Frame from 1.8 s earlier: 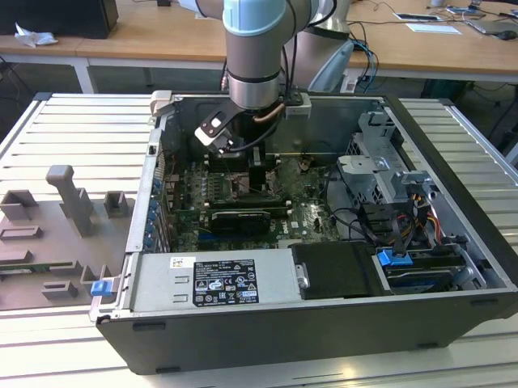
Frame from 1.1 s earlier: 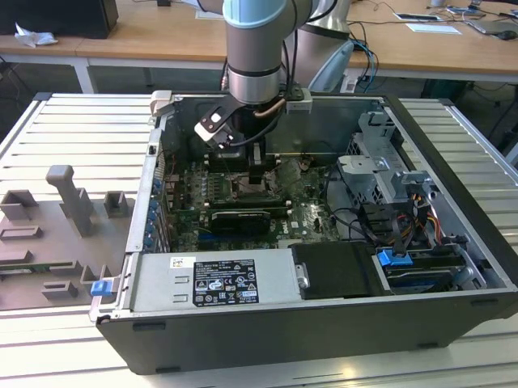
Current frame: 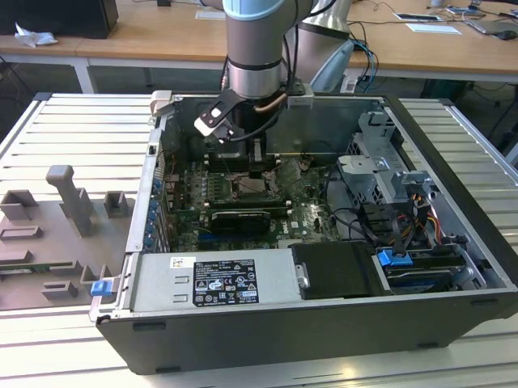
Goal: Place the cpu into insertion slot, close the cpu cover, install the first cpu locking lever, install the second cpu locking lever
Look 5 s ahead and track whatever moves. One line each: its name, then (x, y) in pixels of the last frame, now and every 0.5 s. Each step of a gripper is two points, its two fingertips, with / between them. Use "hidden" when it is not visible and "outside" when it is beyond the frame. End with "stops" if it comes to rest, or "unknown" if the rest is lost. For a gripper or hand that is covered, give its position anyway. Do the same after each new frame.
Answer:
gripper: (256, 180)/(256, 180) (258, 179)/(258, 179) (258, 175)/(258, 174) (264, 173)/(264, 173) (265, 164)/(265, 163) (273, 162)/(273, 162) (278, 163)/(278, 163) (282, 163)/(282, 163) (288, 163)/(288, 163) (291, 164)/(291, 164) (294, 165)/(294, 165)

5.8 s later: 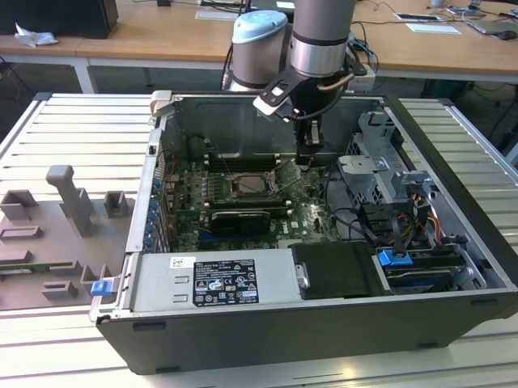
metal CPU socket cover: (287, 175) (287, 175) (287, 175) (287, 175) (285, 174) (284, 173) (281, 171) (278, 171) (277, 170) stops
CPU locking lever: (251, 188) (251, 188) (251, 188) (251, 188) (251, 191) (250, 193) (250, 196) stops
gripper: (303, 166)/(303, 166) (307, 167)/(307, 167) (310, 168)/(309, 168) (311, 171)/(310, 171) (307, 172)/(307, 171) (303, 169)/(303, 169) (299, 169)/(299, 169) (293, 170)/(293, 169) (292, 170)/(292, 169) (290, 170)/(289, 169) (286, 170)/(286, 170)

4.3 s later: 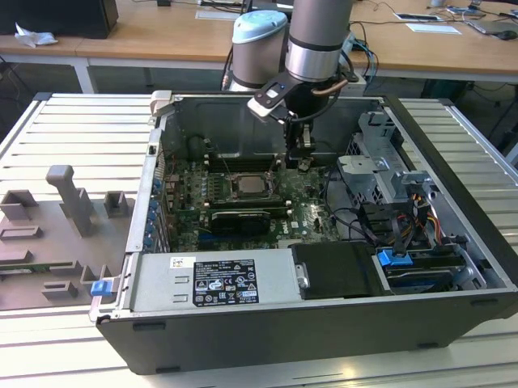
metal CPU socket cover: (276, 170) (274, 170) (271, 171) (266, 175) (262, 178) (257, 182) (253, 185) stops
CPU locking lever: (224, 162) (224, 162) (226, 163) (231, 164) (237, 165) (242, 166) (247, 167) stops
gripper: (291, 170)/(291, 169) (288, 170)/(288, 170) (283, 170)/(283, 170) (277, 170)/(277, 170) (270, 172)/(270, 172) (263, 174)/(263, 174) (258, 174)/(258, 174) stops

